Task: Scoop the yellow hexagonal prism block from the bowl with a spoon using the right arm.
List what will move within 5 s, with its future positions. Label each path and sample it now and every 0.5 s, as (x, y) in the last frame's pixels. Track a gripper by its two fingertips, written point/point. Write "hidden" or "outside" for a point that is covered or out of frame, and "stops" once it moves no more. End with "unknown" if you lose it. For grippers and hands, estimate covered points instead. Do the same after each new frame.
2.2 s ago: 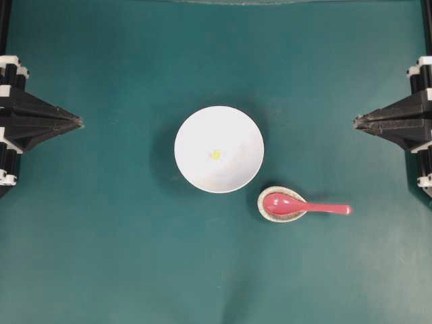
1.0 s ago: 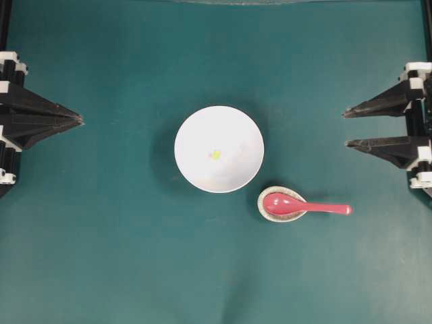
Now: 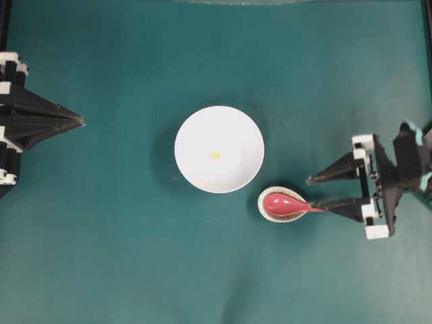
robot's right gripper: (318, 214)/(313, 173) (315, 225)/(313, 187) (315, 224)/(314, 186) (316, 224)/(316, 187) (315, 224)/(315, 189) (315, 219)/(315, 194) (315, 218)/(315, 196) (316, 221)/(315, 194) stops

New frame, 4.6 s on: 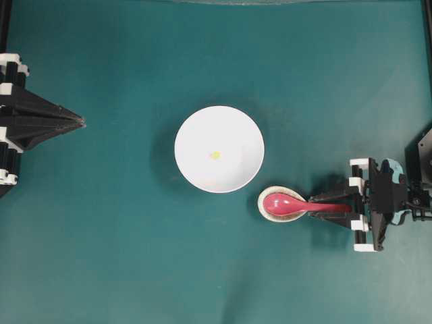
red spoon: (300, 205) (300, 206) (299, 206) (299, 199) (300, 189) (305, 177) (311, 181) (310, 192) (307, 197) (304, 199) (300, 204)
robot's right gripper: (315, 222)/(315, 192) (315, 222)/(314, 192) (315, 220)/(314, 194) (316, 220)/(315, 195) (317, 209)/(315, 183) (326, 190)/(322, 163) (330, 192)/(325, 166) (323, 201)/(319, 177) (322, 210)/(319, 185) (321, 211)/(317, 181) (319, 213)/(315, 179)

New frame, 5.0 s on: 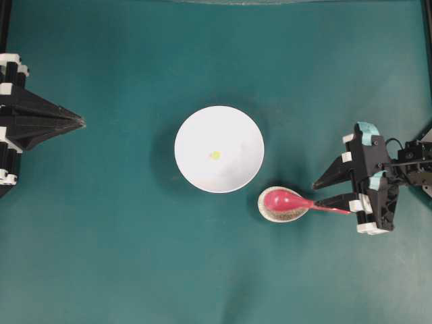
red spoon: (300, 204) (300, 205) (300, 205) (300, 205) (300, 205) (300, 205) (300, 205) (300, 205) (300, 206) (297, 195) (293, 181)
robot's right gripper: (319, 213)/(315, 179) (316, 211)/(314, 177) (314, 214)/(313, 179) (321, 226)/(319, 192) (323, 223)/(321, 190) (326, 223)/(324, 191) (326, 223)/(324, 191) (325, 222)/(324, 190) (325, 217)/(324, 195) (325, 219)/(323, 195) (325, 206)/(324, 182)

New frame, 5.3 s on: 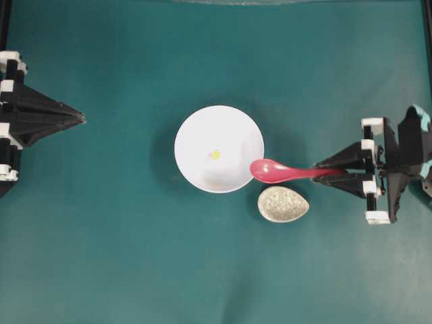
red spoon: (290, 172) (278, 143) (267, 145) (255, 144) (250, 147) (246, 149) (238, 150) (222, 146) (215, 145) (221, 139) (230, 129)
yellow hexagonal block: (216, 155) (216, 155) (216, 155) (216, 155) (216, 155) (216, 155) (211, 154) (199, 149) (193, 147) (197, 140) (207, 129)
robot's right gripper: (319, 187)/(319, 162) (310, 153)/(309, 128) (299, 150)/(297, 126) (281, 147)/(279, 123) (269, 147)/(268, 124) (265, 153)/(264, 131) (256, 152)/(256, 131) (233, 143)/(234, 122) (231, 148)/(231, 126) (243, 146)/(244, 123) (256, 141)/(258, 116)

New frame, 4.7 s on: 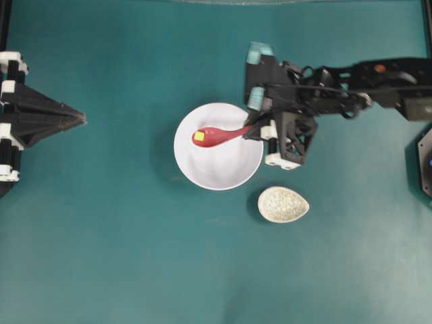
red spoon: (223, 135) (234, 126) (243, 120) stops
yellow hexagonal block: (199, 136) (212, 126) (218, 120) (219, 120) (220, 122) (222, 125) (222, 125) stops
robot's right gripper: (245, 142)/(247, 119) (261, 138)/(262, 113) (273, 133)/(274, 105) stops

